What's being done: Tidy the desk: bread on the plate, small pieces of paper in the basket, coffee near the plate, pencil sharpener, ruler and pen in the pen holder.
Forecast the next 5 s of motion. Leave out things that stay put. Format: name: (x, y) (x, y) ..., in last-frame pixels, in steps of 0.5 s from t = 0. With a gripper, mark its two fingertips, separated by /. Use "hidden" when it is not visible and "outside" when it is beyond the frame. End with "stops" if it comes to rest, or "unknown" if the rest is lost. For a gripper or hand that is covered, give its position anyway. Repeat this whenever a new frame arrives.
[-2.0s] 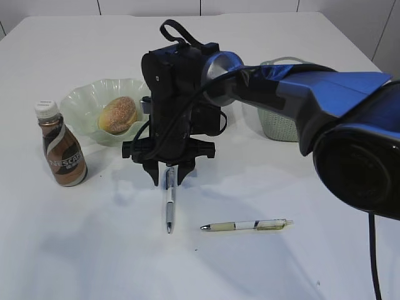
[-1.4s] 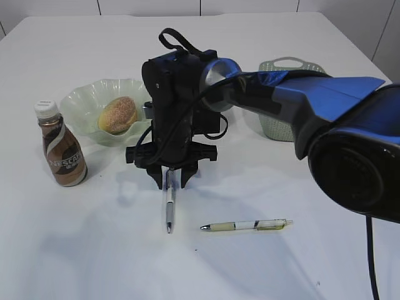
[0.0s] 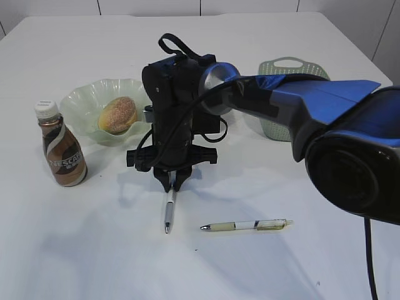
white pen with grey grip: (171, 199) (166, 195) (162, 190) (156, 179) (147, 154) (146, 112) (160, 82) (177, 63) (194, 44) (203, 25) (210, 17)
robot's right gripper: (168, 186)/(177, 186) (166, 188)/(171, 188) (165, 187)/(170, 187) (151, 162)/(156, 162) (146, 149)/(151, 149) (141, 104)/(145, 104) (147, 60)/(151, 59) (177, 28)/(182, 27) (203, 16)/(207, 15) (205, 6)/(209, 5) (208, 6)/(211, 6)

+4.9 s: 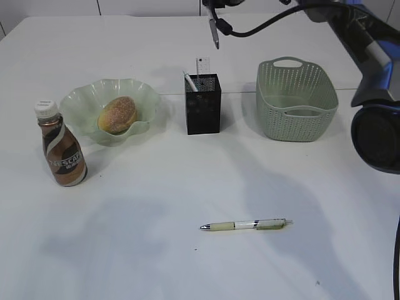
white pen with grey grip: (211, 15) (204, 29) (207, 27) (210, 30) (213, 32) (218, 34) (225, 34) (224, 35) (212, 36) (198, 40) (194, 43)
robot's right gripper: outside (202, 18)/(206, 18) (204, 15)/(208, 15) (209, 17)/(212, 17) (207, 17)/(211, 16) (215, 12)/(218, 11) (230, 14)/(234, 13) (223, 13)/(227, 13) (222, 17)/(226, 17) (193, 25)/(197, 23) (192, 36)/(196, 34)

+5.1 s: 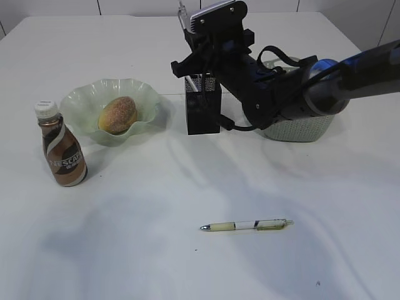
white pen with grey grip: (194, 43) (202, 42) (202, 43) (199, 33) (198, 46) (199, 53) (197, 78) (195, 96) stops
robot's right gripper: (192, 35)/(196, 33) (205, 33)/(209, 32) (204, 35)/(208, 35) (201, 26)/(205, 26) (198, 41)/(202, 41) (201, 46)/(205, 45) (200, 49)/(207, 48) (197, 50)/(210, 48) (195, 34)/(209, 32) (198, 45)/(212, 42) (209, 54)/(223, 51)

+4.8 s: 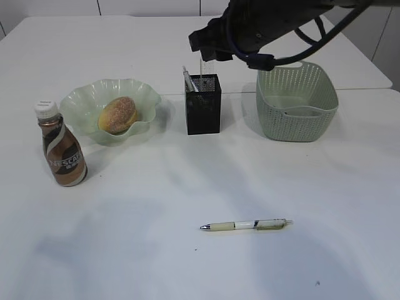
robot's left gripper: outside outside outside outside outside outside outside outside outside outside (60, 189)/(70, 194)
robot's right gripper: (205, 54)/(219, 51) (229, 45)/(245, 42) (285, 58)/(303, 54) (355, 125)/(374, 119) outside outside outside outside outside outside outside

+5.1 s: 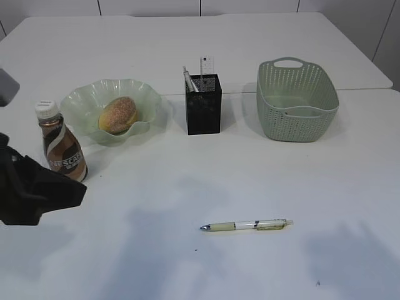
robot's left gripper: (68, 189)/(78, 194) (117, 194)/(126, 201) (161, 147)/(170, 158) (211, 169)/(218, 183) (229, 169)/(236, 183) (241, 189)/(247, 203) (259, 200)/(264, 214) (259, 208)/(263, 222) (262, 215)/(266, 228) stops

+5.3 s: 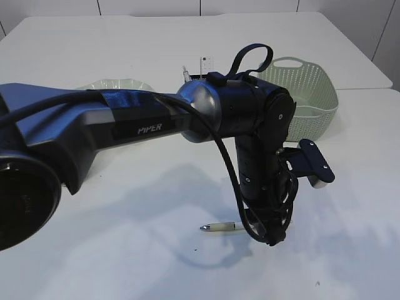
white pen with pale green grip: (246, 225) (246, 225) (246, 225) (246, 225) (246, 226) (246, 227) (247, 225) (251, 210) (253, 174) (241, 122) (229, 90)
robot's left gripper: (262, 214)/(266, 227) (250, 217)/(254, 230) (251, 213)/(255, 227) (257, 213)/(261, 227) (256, 218)/(260, 232) (258, 220)/(261, 229) (259, 223)/(260, 227) (265, 203)/(266, 207) (263, 167)/(265, 171) (248, 110)/(250, 113) (225, 61)/(228, 62)

